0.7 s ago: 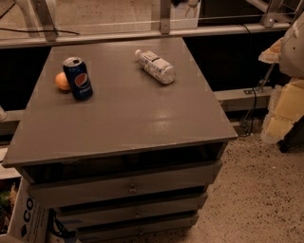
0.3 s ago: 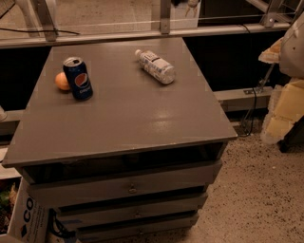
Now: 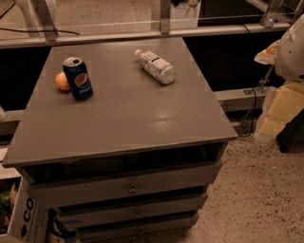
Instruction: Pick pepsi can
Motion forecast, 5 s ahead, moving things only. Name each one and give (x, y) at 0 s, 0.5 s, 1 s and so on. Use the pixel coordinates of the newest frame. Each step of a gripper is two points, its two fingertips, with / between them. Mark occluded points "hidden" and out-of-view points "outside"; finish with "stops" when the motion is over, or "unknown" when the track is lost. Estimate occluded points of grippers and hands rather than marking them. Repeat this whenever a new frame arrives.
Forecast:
robot gripper with yellow fingers: (260, 138)/(256, 58) (233, 133)/(233, 61) (215, 128)/(217, 61) (201, 123)/(205, 59) (197, 121)/(201, 58) (186, 117)/(192, 57) (172, 113)/(180, 56) (156, 108)/(166, 55) (136, 110)/(147, 59) (121, 113)/(131, 63) (120, 113)/(130, 63)

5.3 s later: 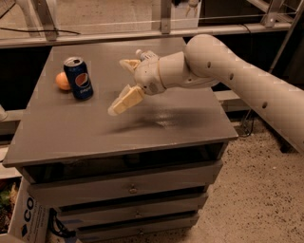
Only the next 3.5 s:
blue Pepsi can: (78, 79) (78, 79) (78, 79) (78, 79) (78, 79) (76, 79) (75, 77) (74, 74)
robot gripper with yellow fingers: (111, 112)/(121, 62) (94, 110)/(106, 63) (80, 110)/(94, 65) (75, 110)/(87, 65) (69, 110)/(81, 65) (68, 99)/(77, 67) (68, 90)/(73, 67) (68, 86)/(72, 65)

